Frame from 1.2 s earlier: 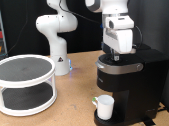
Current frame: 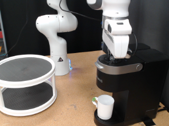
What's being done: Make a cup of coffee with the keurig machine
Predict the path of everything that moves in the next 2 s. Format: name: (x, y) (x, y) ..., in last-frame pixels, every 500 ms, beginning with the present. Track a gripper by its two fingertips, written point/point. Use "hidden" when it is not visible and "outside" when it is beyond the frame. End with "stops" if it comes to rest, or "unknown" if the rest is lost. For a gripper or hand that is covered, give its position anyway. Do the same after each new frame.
robot gripper: (112, 61)/(110, 60) (112, 63)/(109, 61) (110, 63)/(108, 60) (107, 62)/(105, 59) (109, 61)/(107, 59)

